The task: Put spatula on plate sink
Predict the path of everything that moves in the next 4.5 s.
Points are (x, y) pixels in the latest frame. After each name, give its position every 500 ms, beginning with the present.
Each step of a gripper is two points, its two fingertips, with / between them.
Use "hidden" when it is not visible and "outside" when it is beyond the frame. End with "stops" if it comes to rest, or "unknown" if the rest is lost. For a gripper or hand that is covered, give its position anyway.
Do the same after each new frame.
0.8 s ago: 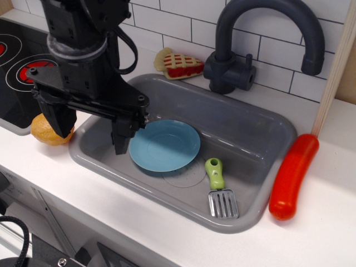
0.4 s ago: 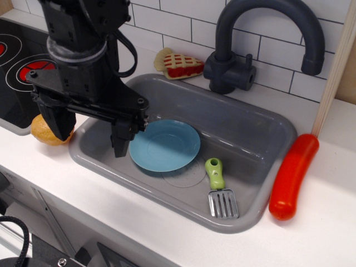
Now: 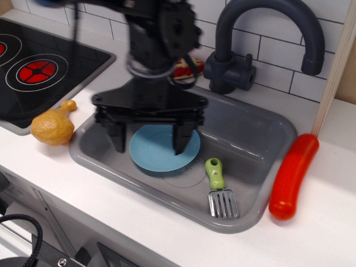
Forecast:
green-handled spatula: (220, 190) (220, 190) (220, 190) (220, 190) (220, 190) (222, 191) (216, 180) (192, 152) (167, 135) (161, 130)
black robot gripper: (120, 152)/(179, 154) (149, 162)/(199, 155) (178, 173)/(219, 156) (193, 180)/(229, 160) (198, 190)/(232, 167) (203, 188)/(227, 173) (199, 176)/(217, 166) (177, 149)/(196, 138) (153, 133)/(172, 123) (147, 128)/(165, 118)

